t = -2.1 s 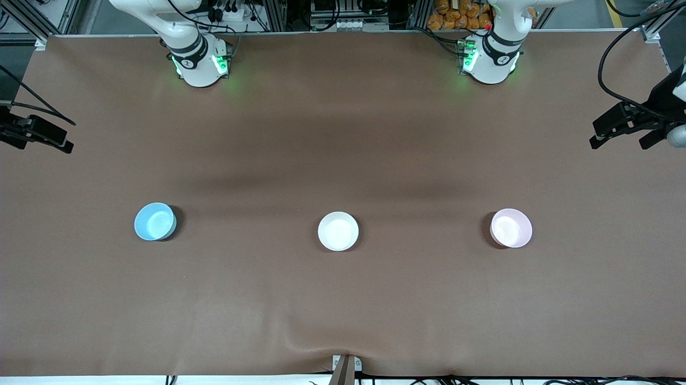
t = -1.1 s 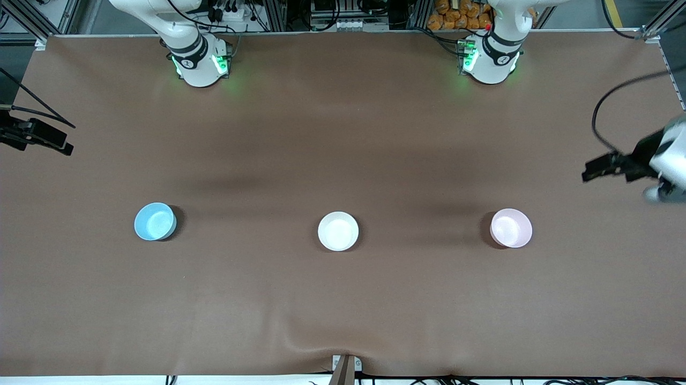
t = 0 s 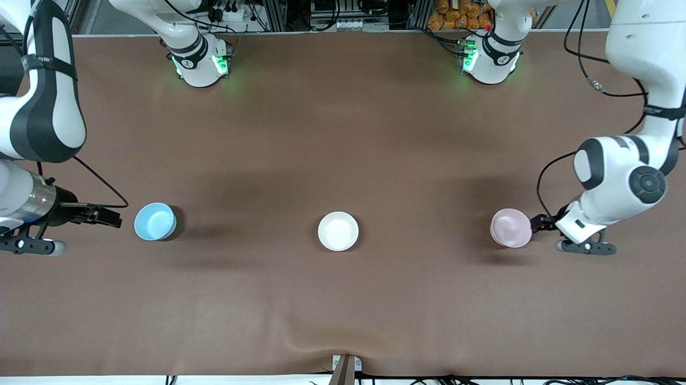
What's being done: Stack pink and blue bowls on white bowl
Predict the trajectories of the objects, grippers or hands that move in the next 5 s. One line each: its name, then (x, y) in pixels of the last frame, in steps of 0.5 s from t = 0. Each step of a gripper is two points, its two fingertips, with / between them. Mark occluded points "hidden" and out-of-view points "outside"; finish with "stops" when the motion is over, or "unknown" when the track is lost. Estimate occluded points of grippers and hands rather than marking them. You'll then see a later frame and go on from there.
pink bowl: (511, 228) (511, 228) (511, 229) (504, 234) (468, 237) (411, 229) (368, 221) (348, 223) (339, 229) stops
blue bowl: (155, 221) (155, 221) (155, 221) (155, 221) (155, 221) (155, 221) (154, 222) (153, 223) (156, 223) (208, 213) (230, 210)
robot's left gripper: (535, 231)/(561, 232) (525, 234)/(543, 235) (523, 233)/(535, 234) (525, 235)/(526, 235) (491, 240)/(491, 240) (427, 226)/(428, 226) (382, 219)/(382, 219) (361, 220)/(362, 220) (357, 226)/(357, 226) stops
robot's right gripper: (82, 220)/(118, 223) (90, 215)/(124, 219) (97, 211)/(131, 212) (108, 219)/(140, 218) (124, 218)/(154, 218) (127, 218)/(152, 219) (141, 221)/(145, 222) (131, 223)/(132, 223) (143, 223)/(144, 223) (191, 213)/(192, 213) (215, 206)/(216, 206)

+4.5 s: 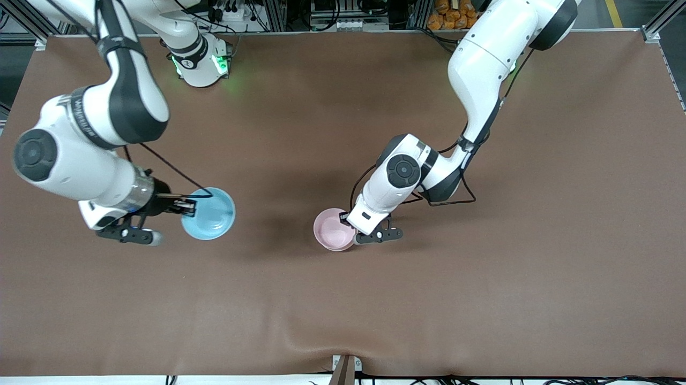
blue bowl: (208, 213) (230, 210) (252, 207) (281, 207) (311, 208) (335, 210) (336, 219) (337, 226) stops
robot's left gripper: (352, 226)/(353, 226) (355, 230)/(356, 230) (355, 229)/(356, 228) (358, 238)/(380, 234) (404, 244)/(437, 236) (464, 245)/(500, 240) (520, 210)/(560, 208) (547, 163)/(592, 163) (573, 133)/(620, 133) (596, 137)/(642, 139) (595, 138)/(642, 139)
robot's right gripper: (192, 213)/(193, 213) (215, 206)/(216, 206) (238, 202)/(239, 202) (250, 205)/(251, 205) (288, 201)/(289, 201) (322, 207)/(322, 207) (322, 219)/(323, 220) (321, 225)/(322, 225) (317, 225)/(330, 228) (266, 231)/(294, 240) (160, 237)/(190, 241)

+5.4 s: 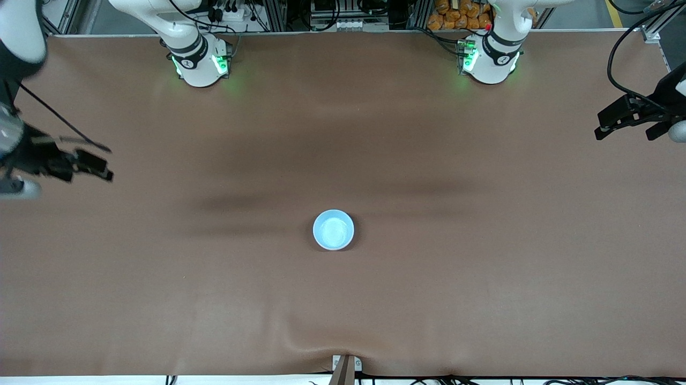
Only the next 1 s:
robot's right gripper: (75, 180)/(112, 179) (55, 148)/(95, 147) (41, 141)/(84, 140)

